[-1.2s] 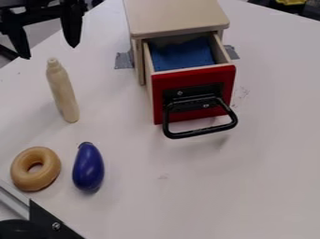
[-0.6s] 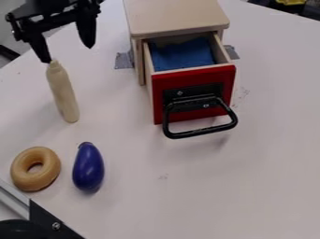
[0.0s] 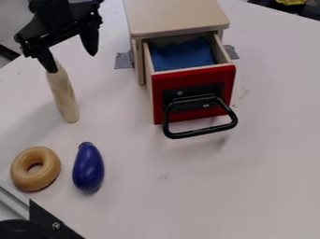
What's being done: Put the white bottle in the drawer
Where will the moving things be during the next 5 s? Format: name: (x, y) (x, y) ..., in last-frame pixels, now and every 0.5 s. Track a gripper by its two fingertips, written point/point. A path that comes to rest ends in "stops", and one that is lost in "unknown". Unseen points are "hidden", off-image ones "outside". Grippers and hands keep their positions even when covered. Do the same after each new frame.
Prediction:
white bottle: (63, 91) (63, 91) (63, 91) (63, 91) (63, 91) (60, 92) (57, 93) (53, 92) (53, 85) (61, 66) (79, 40)
black robot gripper: (54, 72)/(94, 55) (48, 77)/(84, 59) (43, 78)/(78, 60) (38, 79)/(73, 62) (33, 78)/(68, 61) (29, 84)/(65, 67) (25, 90)/(61, 74) (30, 86)/(56, 74) (38, 73)/(55, 65) (45, 54)/(61, 45) (62, 26)/(78, 16)

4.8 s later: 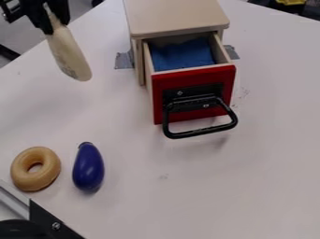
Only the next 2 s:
white bottle: (67, 47) (99, 27) (131, 17) (149, 30) (157, 34)
black robot gripper: (50, 34)/(66, 25) (82, 13)/(99, 6) (114, 3)/(132, 1) (133, 12)/(151, 4) (141, 19)/(158, 9)

